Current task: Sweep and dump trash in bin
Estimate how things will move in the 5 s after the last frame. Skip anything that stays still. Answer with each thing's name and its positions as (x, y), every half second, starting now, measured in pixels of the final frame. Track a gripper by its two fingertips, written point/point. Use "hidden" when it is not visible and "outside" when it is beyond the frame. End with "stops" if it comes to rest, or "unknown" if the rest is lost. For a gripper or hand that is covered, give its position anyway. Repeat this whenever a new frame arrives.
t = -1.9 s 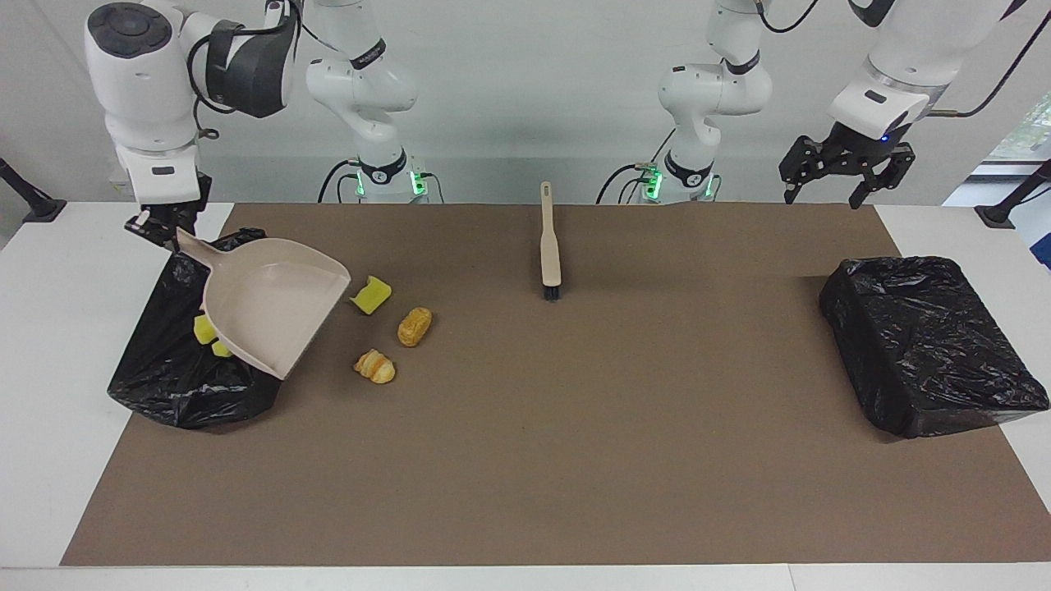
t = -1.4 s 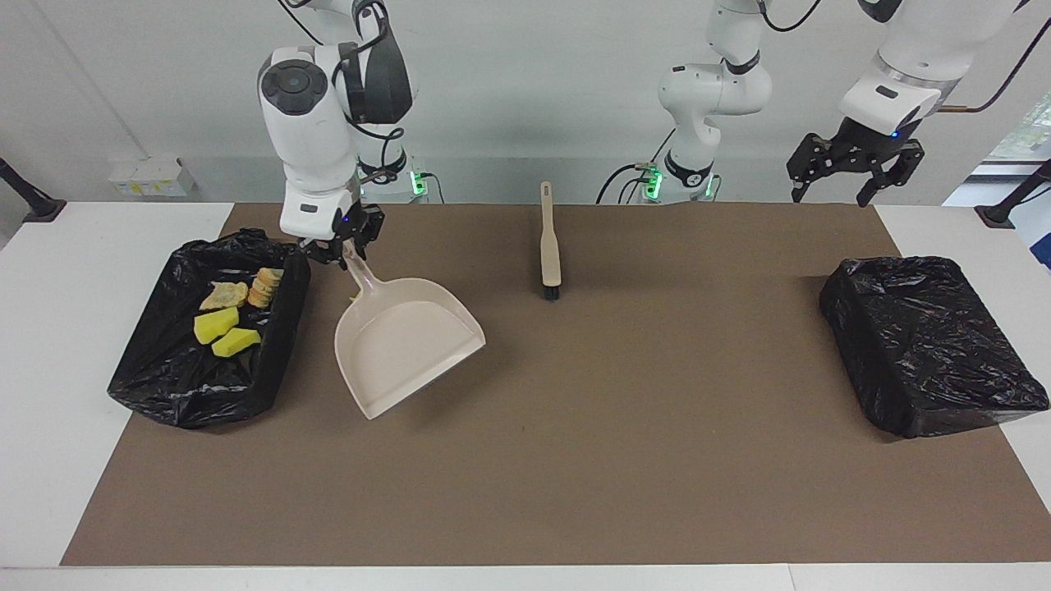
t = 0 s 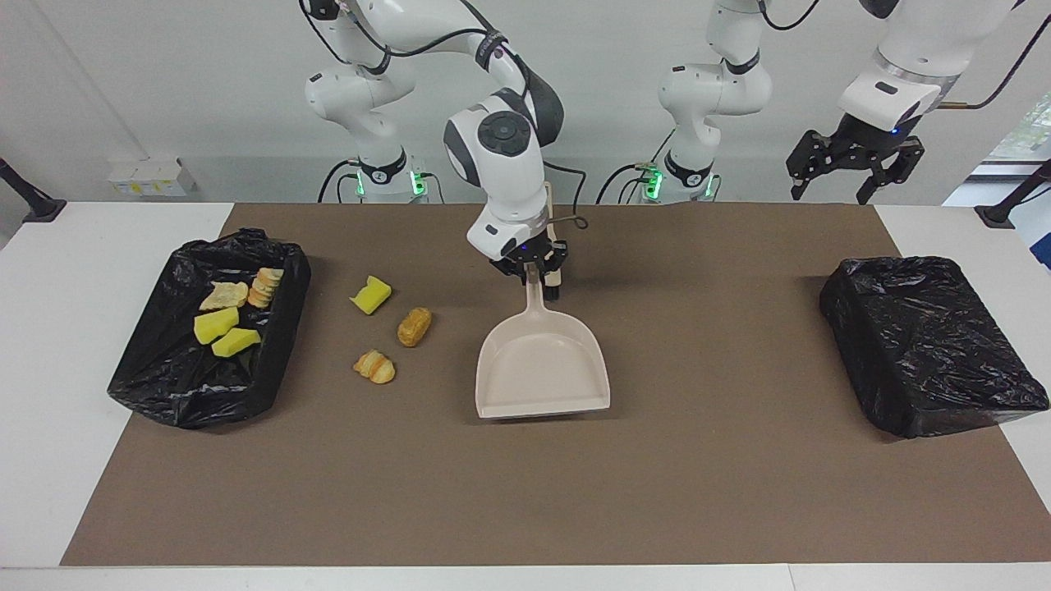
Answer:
beige dustpan: (542, 358) (558, 370) (557, 379) (557, 381) (557, 381) (557, 381) (557, 381) (554, 383) (557, 379) (561, 370) (552, 347)
beige hand brush: (550, 245) (550, 245) (550, 245) (550, 245) (550, 245) (550, 245) (550, 245) (547, 245) (534, 245) (514, 248) (465, 264)
robot's left gripper: (798, 195)/(859, 199) (797, 194)/(858, 198) (790, 194)/(851, 199) (732, 221)/(791, 230) (612, 273)/(663, 280) (543, 297)/(588, 301) (537, 302)/(578, 306) (546, 311)/(562, 312) (579, 316)/(594, 320) (611, 299)/(623, 308) (611, 291)/(619, 303)
robot's right gripper: (537, 286)/(553, 285) (541, 296)/(556, 295) (542, 307)/(560, 307) (533, 256)/(577, 254) (531, 217)/(571, 215) (528, 200)/(565, 199) (520, 205)/(557, 209) (528, 215)/(553, 218) (539, 217)/(550, 218) (501, 216)/(512, 218) (440, 239)/(452, 241)

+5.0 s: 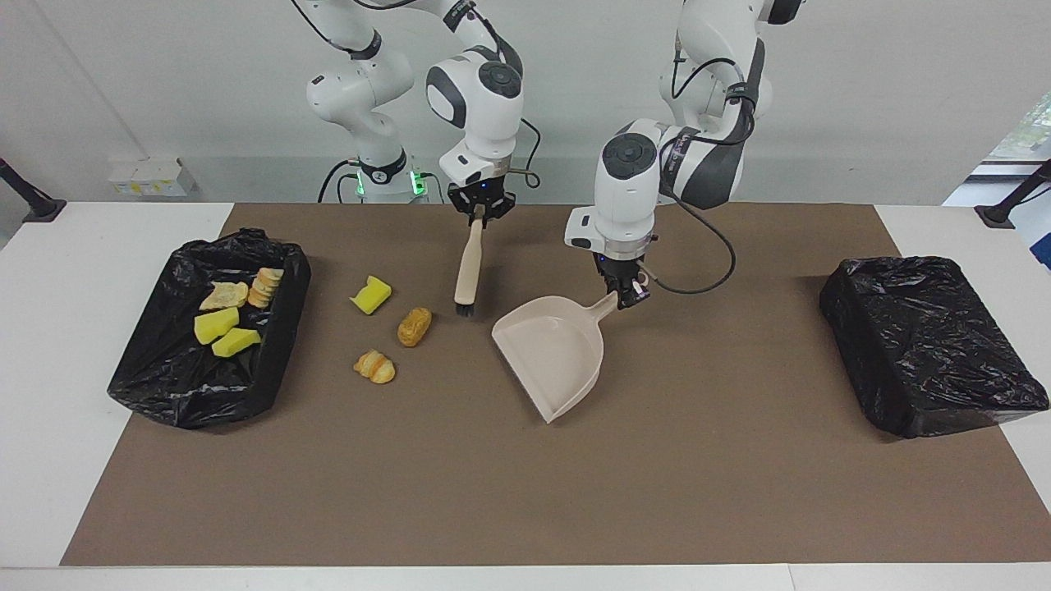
beige dustpan: (553, 350) (541, 322) (529, 304) (527, 305) (529, 305) (529, 305) (529, 305) (529, 305) (528, 309) stops
beige hand brush: (471, 261) (394, 292) (359, 267) (352, 260) (388, 279) (433, 295) (471, 286) (493, 272) (429, 290) (345, 337) (370, 354)
yellow sponge piece: (371, 294) (371, 294) (371, 294) (363, 292) (398, 309) (448, 322) (500, 314) (543, 301) (538, 304) stops
brown bread roll: (414, 325) (414, 325) (414, 325) (414, 325) (415, 327) (463, 337) (492, 341) (509, 343) (509, 347) (507, 357) (502, 352)
robot's left gripper: (611, 292)/(619, 304) (602, 281)/(609, 293) (589, 268)/(594, 279) stops
robot's right gripper: (445, 237)/(457, 239) (397, 252)/(410, 254) (372, 226)/(384, 229) (363, 216)/(374, 220) (391, 238)/(402, 240) (431, 257)/(443, 259) (470, 248)/(482, 246) (469, 226)/(480, 221) (391, 251)/(404, 248) (336, 291)/(349, 290) (372, 309)/(385, 309)

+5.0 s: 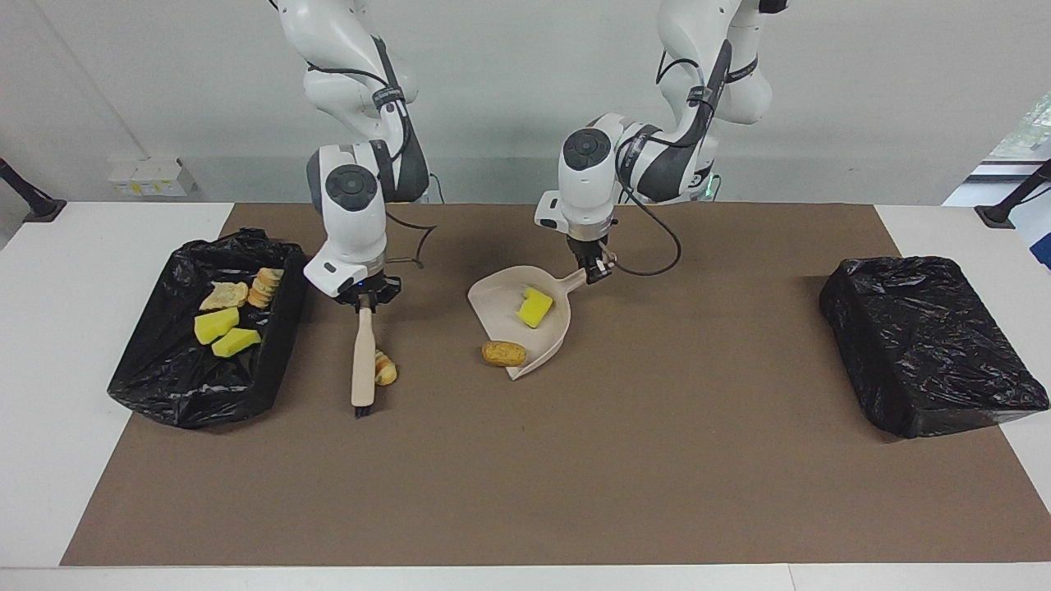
beige dustpan: (524, 315) (525, 307) (527, 304) (531, 297) (544, 293) (611, 293) (688, 294) (779, 291) (901, 290) (986, 295) (993, 281)
beige hand brush: (363, 356) (452, 335) (504, 316) (503, 290) (472, 289) (488, 282) (518, 271) (544, 258) (563, 250) (559, 251) (554, 247)
yellow sponge piece: (534, 307) (534, 299) (532, 296) (534, 283) (548, 278) (617, 277) (694, 278) (779, 273) (887, 270) (926, 278) (890, 285)
brown bread roll: (502, 353) (499, 342) (547, 315) (549, 305) (561, 302) (634, 303) (718, 304) (812, 299) (933, 295) (969, 306) (910, 317)
small striped croissant: (381, 368) (468, 348) (525, 328) (524, 313) (529, 308) (596, 307) (676, 308) (769, 305) (884, 304) (925, 319) (890, 335)
robot's left gripper: (583, 271)/(590, 282) (585, 270)/(591, 281) (588, 271)/(593, 282) (592, 271)/(595, 283) (603, 274)/(606, 286) (652, 269)/(655, 282) (781, 270)/(787, 283) (922, 251)/(934, 263) outside outside outside
robot's right gripper: (365, 310)/(378, 310) (439, 296)/(451, 295) (479, 282)/(490, 277) (480, 251)/(491, 245) (452, 246)/(464, 241) (442, 254)/(454, 250) (504, 229)/(516, 227) (548, 211)/(560, 210) (552, 219)/(562, 218) (545, 219)/(565, 219) (532, 220)/(572, 220)

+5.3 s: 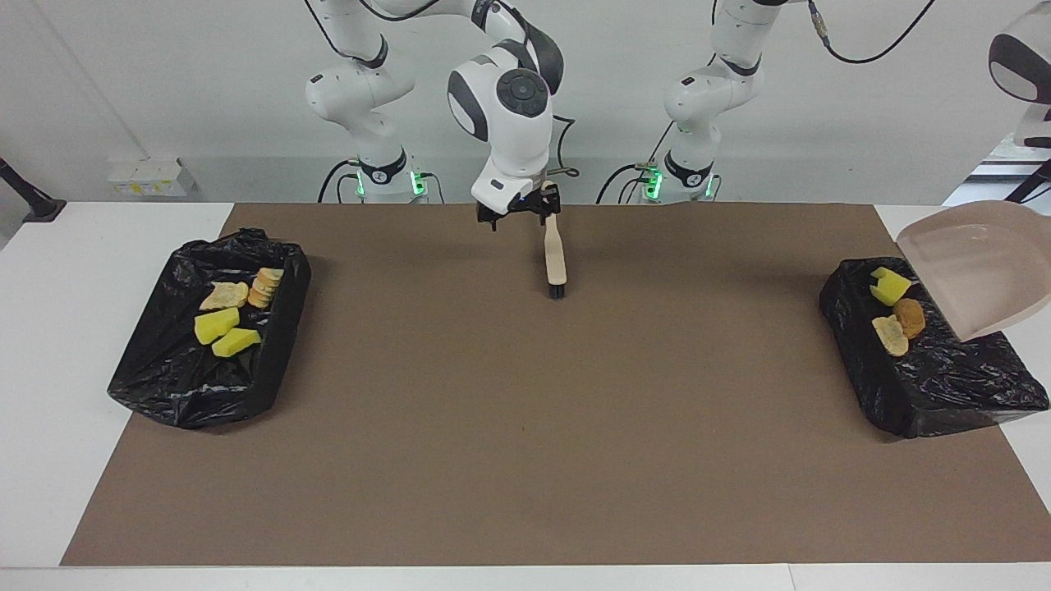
beige dustpan: (984, 264) (833, 313) (677, 347) (622, 356) (565, 370) (561, 383) stops
robot's left gripper: outside (897, 258)/(911, 271) (701, 276)/(716, 284) (581, 290)/(596, 293) (547, 310)/(562, 310) (542, 313)/(576, 315) (624, 302)/(672, 300) (726, 258)/(778, 259) (781, 201)/(840, 205) (796, 198)/(855, 203) (803, 194)/(863, 199)
robot's right gripper: (499, 228)/(543, 223) (435, 250)/(483, 240) (382, 267)/(431, 253) (344, 257)/(396, 243) (264, 258)/(321, 251) (207, 245)/(268, 244) (214, 207)/(274, 212) (207, 209)/(268, 215) (217, 216)/(278, 221) (237, 220)/(298, 223) (246, 220)/(307, 223)

